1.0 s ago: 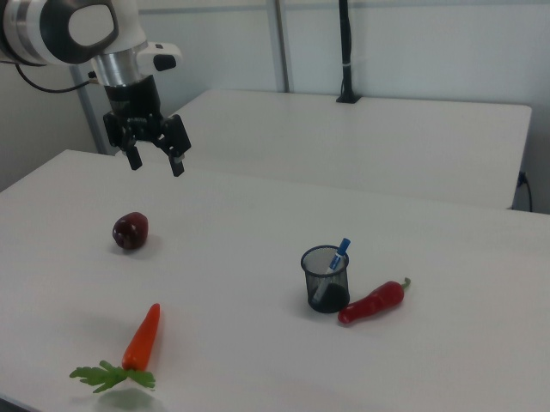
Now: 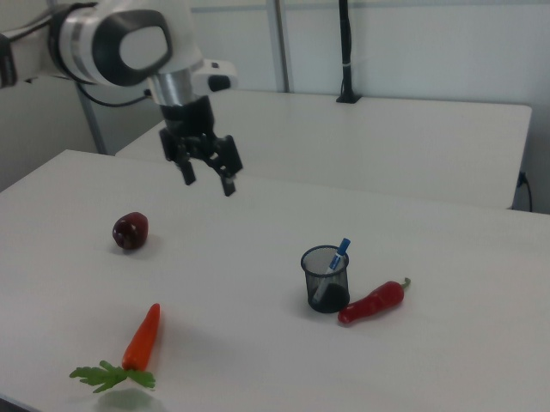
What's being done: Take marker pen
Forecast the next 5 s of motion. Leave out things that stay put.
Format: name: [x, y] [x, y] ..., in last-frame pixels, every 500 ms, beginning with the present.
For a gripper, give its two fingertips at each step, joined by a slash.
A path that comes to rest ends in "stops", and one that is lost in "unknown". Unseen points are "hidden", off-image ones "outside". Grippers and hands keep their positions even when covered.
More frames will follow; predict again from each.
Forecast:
blue and white marker pen: [332, 270] [332, 270] [332, 270] [332, 270] [332, 270] [332, 270] [332, 259] [319, 222] [297, 190] [223, 196] [200, 234]
gripper: [230, 193]/[194, 183] [309, 221]/[275, 208] [352, 236]/[321, 222] [362, 242]/[343, 230] [358, 246]/[346, 238] [353, 250]/[345, 244] [353, 234]/[348, 230] [353, 198]/[347, 195] [315, 157]/[310, 154] [240, 170]/[235, 168] [213, 213]/[208, 211]

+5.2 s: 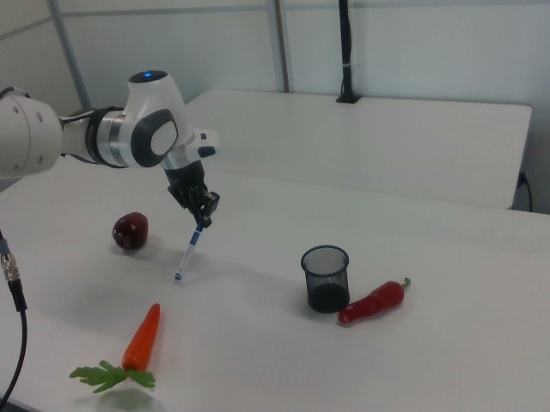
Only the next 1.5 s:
blue and white marker pen: [190, 251] [188, 258] [186, 265] [185, 269]
gripper: [208, 225]/[203, 223] [207, 241]/[194, 238] [208, 228]/[178, 221] [185, 193]/[153, 187]

